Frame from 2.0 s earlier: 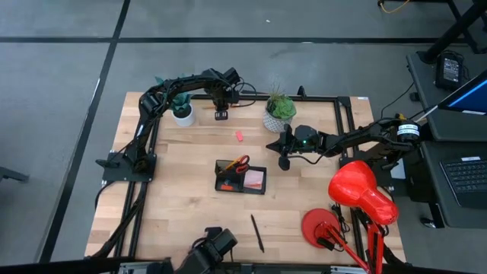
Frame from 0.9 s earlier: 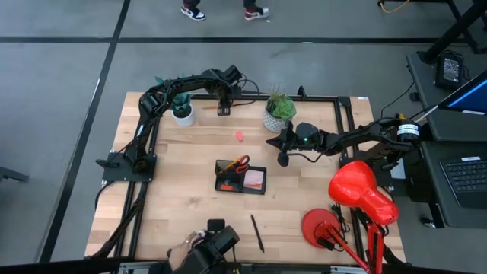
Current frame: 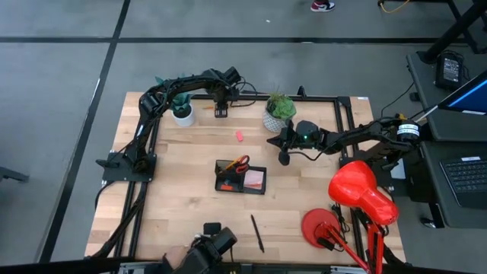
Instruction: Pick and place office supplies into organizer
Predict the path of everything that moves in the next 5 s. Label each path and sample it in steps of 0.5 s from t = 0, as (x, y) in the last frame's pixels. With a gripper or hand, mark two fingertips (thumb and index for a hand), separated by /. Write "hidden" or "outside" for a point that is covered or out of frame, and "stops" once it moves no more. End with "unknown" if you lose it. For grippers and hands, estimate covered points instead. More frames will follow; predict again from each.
robot's left gripper: (224, 102)/(224, 107) (222, 101)/(222, 106) (221, 102)/(222, 108) (220, 106)/(220, 111) (220, 110)/(220, 115) stops

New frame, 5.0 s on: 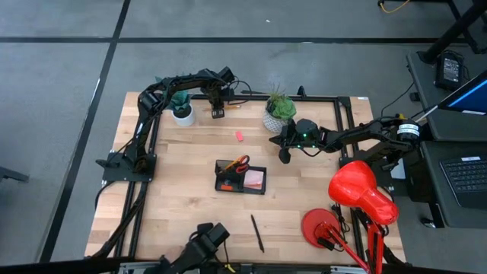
orange pencil: (221, 109) (223, 112) (225, 115) (227, 115) (231, 108) (230, 117) (227, 136) (228, 145) (231, 151) (233, 156) (234, 160)
robot's left gripper: (219, 111)/(219, 112) (220, 112)/(220, 113) (222, 117)/(222, 117) (222, 119)/(222, 119) (228, 108)/(228, 109) (229, 113)/(228, 114) (229, 131)/(229, 131) (228, 152)/(228, 153) (235, 154)/(235, 155) (240, 155)/(240, 156) (231, 160)/(231, 161)

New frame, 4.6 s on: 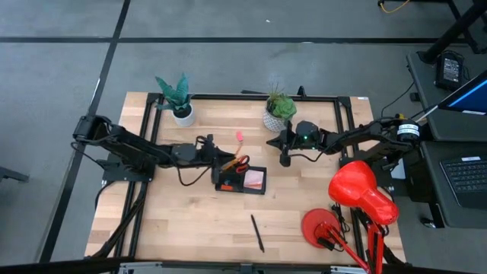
human hand: outside outside outside outside outside outside outside (202, 272)/(214, 266) outside outside (213, 272)/(231, 272)
robot's left gripper: (237, 156)/(237, 157) (231, 160)/(231, 160) (230, 155)/(231, 159) (231, 147)/(232, 152) (239, 126)/(240, 131) (232, 116)/(233, 121) (238, 114)/(237, 118) (241, 117)/(239, 122) (244, 121)/(241, 127) (244, 125)/(239, 132) (243, 129)/(237, 135)

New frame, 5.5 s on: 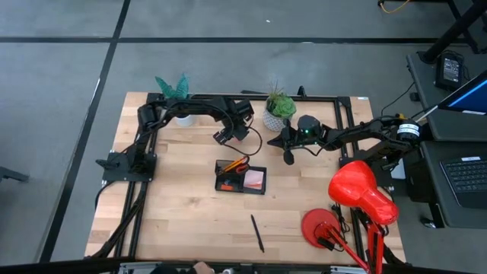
robot's left gripper: (240, 131)/(234, 137) (244, 134)/(237, 139) (241, 133)/(235, 139) (236, 140)/(231, 146) (236, 141)/(231, 146) (234, 141)/(232, 143) (234, 139)/(233, 140) (231, 140)/(231, 140) (237, 136)/(235, 138) (234, 135)/(229, 140) (234, 137)/(230, 143)

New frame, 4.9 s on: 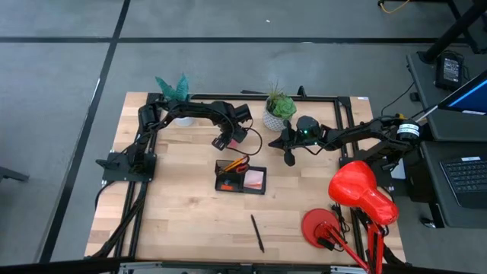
pink eraser: (234, 142) (233, 143) (232, 144) (231, 143) hidden hidden hidden (231, 190) hidden hidden hidden
robot's left gripper: (235, 137)/(230, 142) (235, 141)/(230, 146) (233, 143)/(230, 145) (232, 141)/(230, 143) (233, 129)/(231, 132) (223, 127)/(221, 131) (219, 157)/(218, 160) (219, 184)/(218, 187) (230, 181)/(229, 184) (230, 177)/(229, 180) (230, 176)/(230, 180)
robot's right gripper: (268, 145)/(268, 145) (269, 145)/(269, 145) (269, 145)/(269, 145) (269, 145)/(269, 145) (268, 145)/(268, 145) (268, 145)/(268, 145) (268, 147)/(268, 147) (267, 152)/(267, 152) (266, 159)/(266, 159) stops

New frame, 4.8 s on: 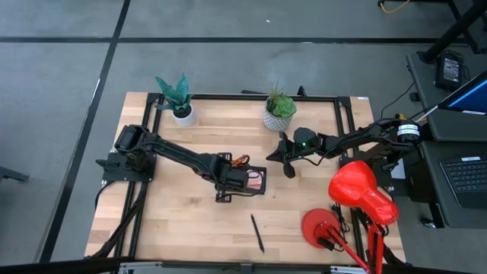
robot's left gripper: (230, 177)/(229, 180) (229, 176)/(229, 182) (228, 174)/(228, 179) (216, 152)/(216, 153) (215, 156)/(215, 156) (207, 152)/(207, 152) (202, 149)/(202, 149) (193, 147)/(193, 147) stops
robot's right gripper: (266, 160)/(266, 159) (266, 160)/(266, 159) (266, 159)/(266, 159) (265, 158)/(265, 158) (263, 155)/(263, 155) (256, 164)/(256, 163) (258, 181)/(258, 181) (262, 192)/(262, 192) (258, 191)/(258, 191) (256, 208)/(256, 208) (260, 217)/(261, 216)

